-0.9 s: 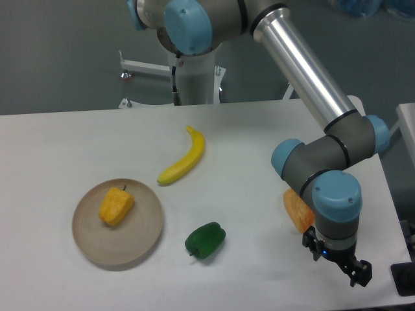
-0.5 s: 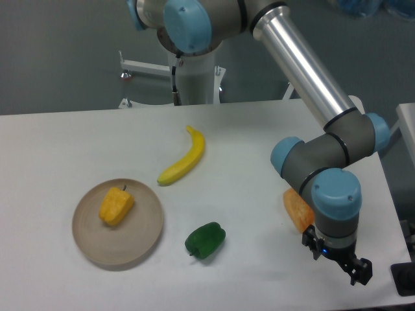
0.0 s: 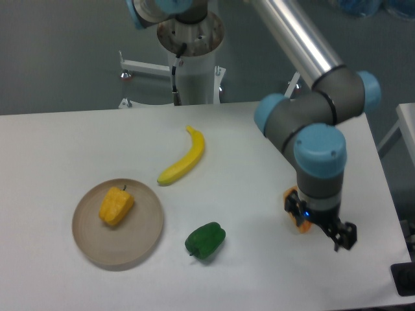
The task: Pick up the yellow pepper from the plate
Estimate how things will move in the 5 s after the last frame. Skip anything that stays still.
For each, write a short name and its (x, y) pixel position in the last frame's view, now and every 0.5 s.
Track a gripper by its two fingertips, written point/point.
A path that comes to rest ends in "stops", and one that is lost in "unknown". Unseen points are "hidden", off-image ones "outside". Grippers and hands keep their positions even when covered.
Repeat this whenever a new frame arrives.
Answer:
yellow bell pepper: (116, 206) (116, 206) (116, 206) (116, 206) (116, 206) (116, 206) (116, 206) (116, 206) (116, 207) (144, 209) (221, 200)
gripper: (339, 247)/(303, 224) (264, 200)/(228, 183) (192, 199)/(158, 184) (148, 200)/(115, 185) (135, 196)/(105, 180) (136, 201)/(107, 185) (135, 204)/(106, 189) (131, 205)/(109, 193) (128, 204)/(112, 196) (144, 211)/(127, 203) (236, 201)/(217, 192)

